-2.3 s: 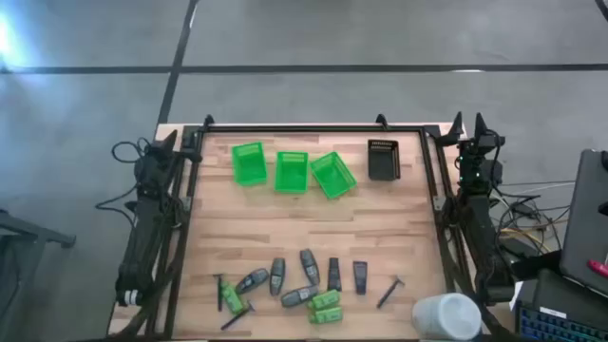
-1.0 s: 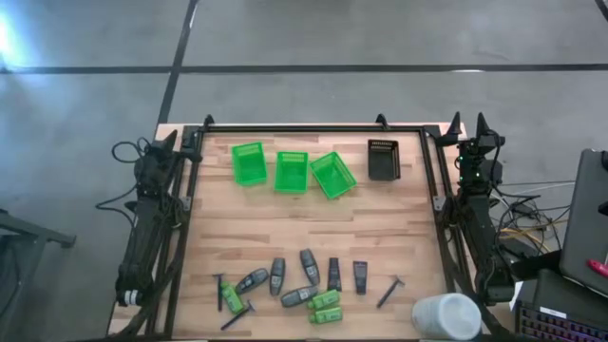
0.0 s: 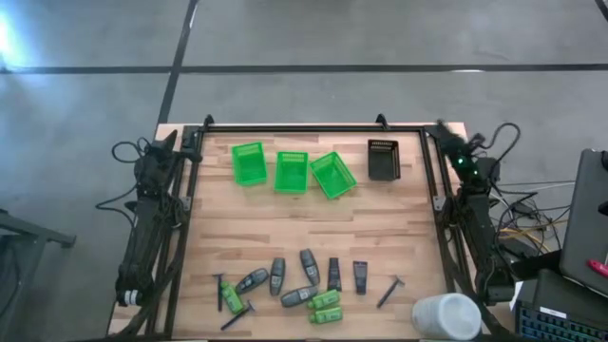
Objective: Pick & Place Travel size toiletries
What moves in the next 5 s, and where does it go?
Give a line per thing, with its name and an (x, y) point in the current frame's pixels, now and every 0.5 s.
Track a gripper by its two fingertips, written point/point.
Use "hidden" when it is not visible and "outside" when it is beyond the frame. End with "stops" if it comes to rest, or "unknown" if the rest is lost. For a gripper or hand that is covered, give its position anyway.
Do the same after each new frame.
robot's right gripper: (438, 120)/(439, 120) (435, 145)/(427, 139) (406, 147)/(402, 142) (366, 211)/(360, 209) (380, 266)/(378, 260) (353, 260)/(356, 257) (360, 281)/(366, 273) (385, 300)/(378, 281) (399, 304)/(386, 288) (394, 297)/(386, 285) (391, 292)/(384, 280)

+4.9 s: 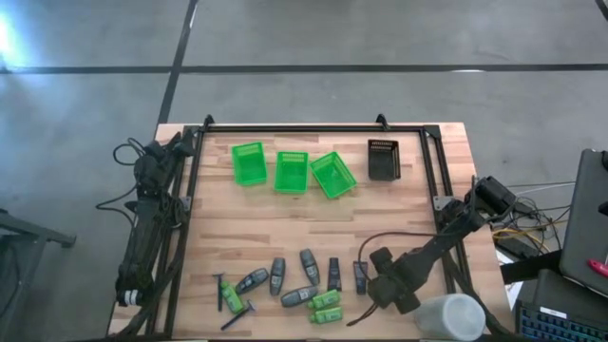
black razor: hidden hidden hidden hidden hidden (344, 178) (332, 179) stops
robot's right gripper: (391, 292)/(384, 279) (389, 291)/(385, 282) (387, 287)/(387, 287) (381, 280)/(381, 280) (346, 207)/(347, 207) (329, 166)/(329, 166) (326, 171)/(326, 171) (326, 174)/(330, 172) (325, 169)/(335, 163) (342, 195)/(356, 189) (348, 254)/(364, 251)

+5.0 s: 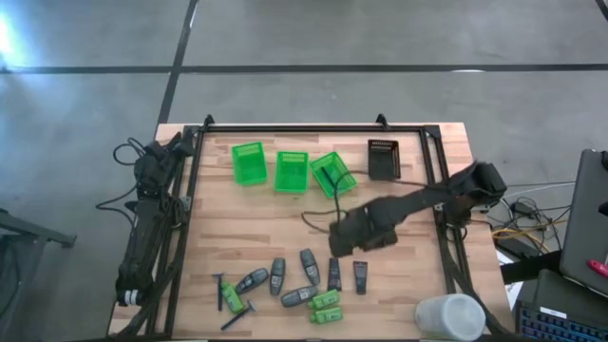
dark gray tube: (360, 276) (360, 276) hidden hidden hidden hidden hidden hidden (378, 163) stops
robot's right gripper: (348, 254)/(364, 251) (350, 280)/(368, 280) (352, 295)/(368, 295) (353, 290)/(367, 290) (356, 286)/(362, 286) (371, 222)/(377, 223) (375, 165)/(381, 166) (378, 165)/(383, 164) (373, 166)/(385, 166) (358, 192)/(373, 192) (334, 241)/(349, 242)

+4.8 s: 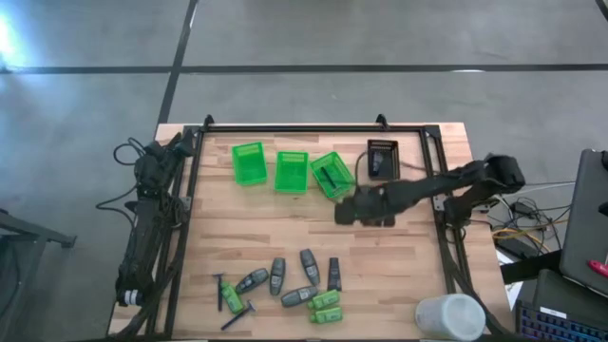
dark gray tube: (334, 275) (334, 275) (334, 275) (344, 266) (366, 203) (386, 148) (387, 159) stops
robot's right gripper: (345, 222)/(359, 223) (324, 258)/(342, 257) (326, 266)/(340, 264) (337, 262)/(343, 261) (360, 191)/(366, 190) (382, 137)/(388, 136) (383, 148)/(390, 147) (376, 144)/(388, 143) (352, 165)/(366, 159) (310, 179)/(317, 174) (306, 150)/(313, 144)

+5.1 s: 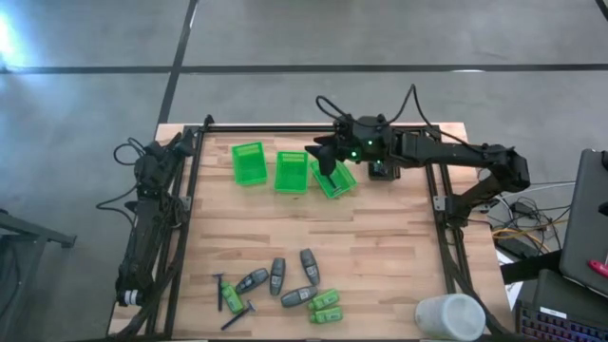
robot's left gripper: (182, 135)/(192, 130) (156, 139)/(148, 128) (118, 164)/(104, 159) stops
robot's right gripper: (306, 148)/(313, 141) (306, 135)/(316, 125) (306, 132)/(318, 123) (336, 157)/(336, 135) (372, 148)/(373, 127) (370, 146)/(370, 128) (414, 112)/(417, 98) (460, 109)/(476, 98) (458, 110)/(479, 106) (453, 119)/(476, 118) (452, 120)/(475, 119)

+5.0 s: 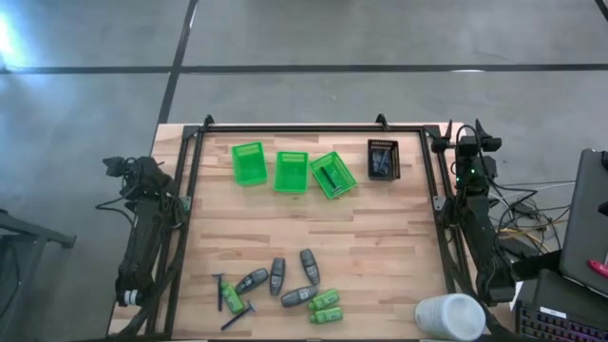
robot's left gripper: (119, 164)/(104, 159) (119, 164)/(104, 159) (119, 164)/(105, 159) (120, 165)/(106, 158) (149, 134)/(132, 129) (178, 123)/(188, 121) (225, 131)/(237, 144) (255, 173)/(260, 191) (237, 185)/(249, 197) (232, 199)/(244, 212) (245, 239)/(258, 253)

